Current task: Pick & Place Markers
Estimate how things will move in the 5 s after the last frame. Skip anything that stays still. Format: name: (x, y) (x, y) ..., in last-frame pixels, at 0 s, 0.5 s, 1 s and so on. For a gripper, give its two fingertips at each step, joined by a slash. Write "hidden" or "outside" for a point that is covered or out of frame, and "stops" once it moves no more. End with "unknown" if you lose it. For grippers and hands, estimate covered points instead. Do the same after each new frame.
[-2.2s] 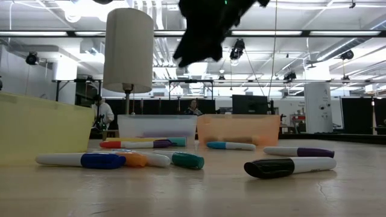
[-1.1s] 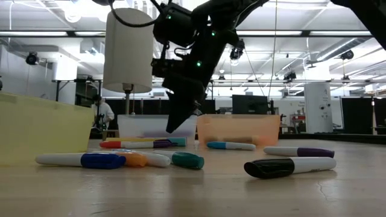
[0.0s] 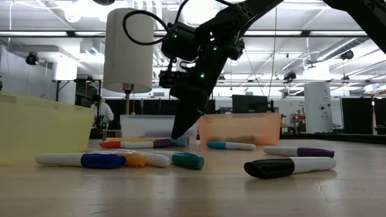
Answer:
yellow highlighter: (136, 140) (136, 140) (136, 140) (136, 140) (136, 140) (136, 140) (136, 140) (134, 141) (133, 141) (131, 142) (127, 142)
red-capped white marker: (130, 145) (130, 145) (130, 145) (130, 145) (130, 145) (130, 145) (129, 145) (125, 146) (123, 146) (121, 146) (117, 147)
purple-capped white marker: (148, 144) (148, 144) (148, 144) (148, 144) (147, 144) (146, 144) (146, 144) (144, 146) (143, 147) (143, 147) (140, 148)
robot's right gripper: (173, 140)/(177, 138) (171, 139)/(175, 140) (170, 109)/(173, 111) (172, 123)/(176, 121) (172, 137)/(172, 137) (153, 120)/(153, 120) (152, 132)/(152, 132) (154, 143)/(154, 142) (149, 130)/(149, 130) (156, 138)/(156, 138) (155, 145)/(156, 145)

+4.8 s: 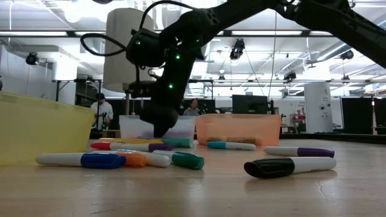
teal highlighter: (166, 143) (154, 144) (141, 145) (136, 145) (136, 145) (137, 145) (140, 145) (144, 127) (151, 58) hidden hidden
yellow highlighter: (130, 142) (122, 143) (113, 144) (110, 144) (110, 144) (110, 144) (109, 144) (110, 143) (126, 143) stops
red-capped white marker: (121, 146) (112, 147) (104, 147) (101, 148) (101, 148) (101, 148) (100, 148) (96, 148) (92, 148) stops
purple-capped white marker: (143, 147) (135, 149) (128, 151) (125, 151) stops
robot's right gripper: (156, 140)/(156, 140) (150, 146)/(150, 146) (144, 105)/(144, 105) (128, 88)/(147, 102) (129, 104)/(149, 113) (131, 140)/(152, 148) (149, 154)/(158, 156) (148, 131)/(153, 133) (169, 48)/(173, 51) outside outside

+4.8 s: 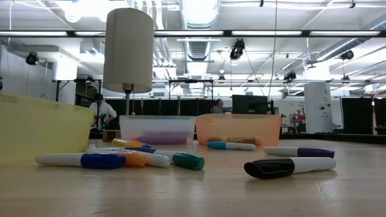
teal highlighter: hidden hidden hidden (183, 4) (174, 36) (164, 75) (155, 110) (156, 128) (160, 134) stops
robot's left gripper: outside outside outside outside (168, 50)/(170, 50) (162, 104)/(162, 105) (152, 116)/(153, 118) (152, 116)/(154, 118) (162, 99)/(167, 100) (172, 42)/(178, 36) outside
robot's right gripper: outside outside outside outside outside outside outside outside outside outside (234, 36)/(239, 39)

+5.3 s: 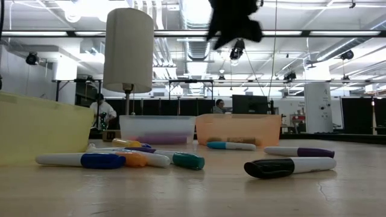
yellow highlighter: (127, 143) (127, 143) (127, 143) (127, 143) (127, 143) (127, 143) (128, 142) (141, 117) (154, 93) (152, 111) (154, 119)
blue-capped white marker: (136, 146) (136, 146) (136, 146) (136, 146) (136, 146) (136, 146) (141, 145) (146, 145) (141, 146) stops
robot's left gripper: outside outside outside (143, 70)/(135, 66) (149, 94)/(138, 93) (139, 128)/(123, 128) (140, 150)/(130, 153) (157, 119)/(153, 120) (168, 90)/(166, 90) (163, 107)/(163, 107) (166, 105)/(166, 107)
robot's right gripper: (208, 43)/(214, 50) (158, 24)/(165, 35) (203, 55)/(210, 63) (254, 58)/(257, 63) (264, 22)/(266, 26) (262, 23)/(265, 27) (261, 24)/(263, 27) (260, 24)/(262, 27) (258, 24)/(260, 27) stops

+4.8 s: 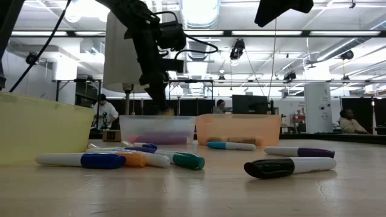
red-capped white marker: (92, 148) (92, 148) (92, 148) (92, 148) (92, 148) (96, 147) (101, 147) (104, 146) (107, 146) stops
blue-capped white marker: (140, 146) (140, 146) (140, 146) (140, 146) (141, 146) (142, 146) (143, 146) (144, 146) (141, 146) (154, 127) hidden
yellow plastic bin: (43, 129) (43, 129) (43, 129) (43, 129) (45, 129) (46, 129) (47, 129) (48, 128) (51, 128) stops
robot's left gripper: (165, 106)/(165, 107) (167, 98)/(164, 96) (165, 97)/(156, 96) (146, 134)/(136, 136) (148, 147)/(138, 150) (152, 140)/(152, 140) (160, 119)/(160, 119) (159, 129)/(152, 130) (157, 149)/(149, 151) (162, 137)/(160, 138) (125, 74)/(124, 73)

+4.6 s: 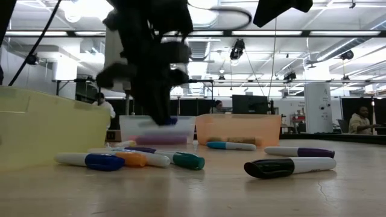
yellow plastic bin: (52, 128) (52, 128) (52, 128) (52, 128) (45, 129) (33, 129) (28, 130) stops
robot's left gripper: (166, 122)/(165, 123) (109, 70)/(108, 68) (69, 93)/(66, 87) (57, 116)/(51, 110) (26, 136)/(17, 133) outside outside (106, 48)/(96, 48) (122, 105)/(112, 107) (118, 138)/(106, 140) (112, 154)/(109, 155)
robot's right gripper: (254, 25)/(257, 27) (254, 25)/(257, 27) (254, 25)/(257, 27) (254, 25)/(257, 27) (254, 25)/(257, 27) (257, 33)/(260, 35) (255, 32)/(258, 34) (252, 31)/(255, 32) (245, 24)/(248, 26) stops

